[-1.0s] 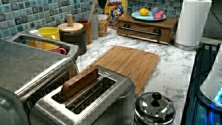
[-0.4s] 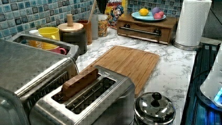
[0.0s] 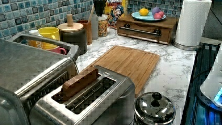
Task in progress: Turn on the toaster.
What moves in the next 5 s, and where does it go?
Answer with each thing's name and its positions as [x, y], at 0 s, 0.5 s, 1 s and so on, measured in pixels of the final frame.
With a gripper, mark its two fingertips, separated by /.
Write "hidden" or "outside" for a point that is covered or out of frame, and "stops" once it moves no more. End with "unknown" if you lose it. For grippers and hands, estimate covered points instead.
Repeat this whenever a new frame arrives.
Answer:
brown toast slice: [81, 85] [81, 85] [81, 85] [81, 85] [81, 85] [81, 85] [81, 85] [81, 86] [80, 90] [79, 93] [78, 95]
black robot gripper: [99, 16]/[100, 16] [104, 29]/[105, 28] [108, 42]/[109, 41] [112, 52]/[113, 51] [116, 59]/[117, 58] [123, 66]/[124, 65] [121, 73]/[122, 71] [120, 80]/[121, 79] [119, 84]/[120, 83] [118, 88]/[119, 87] [116, 90]/[117, 89]

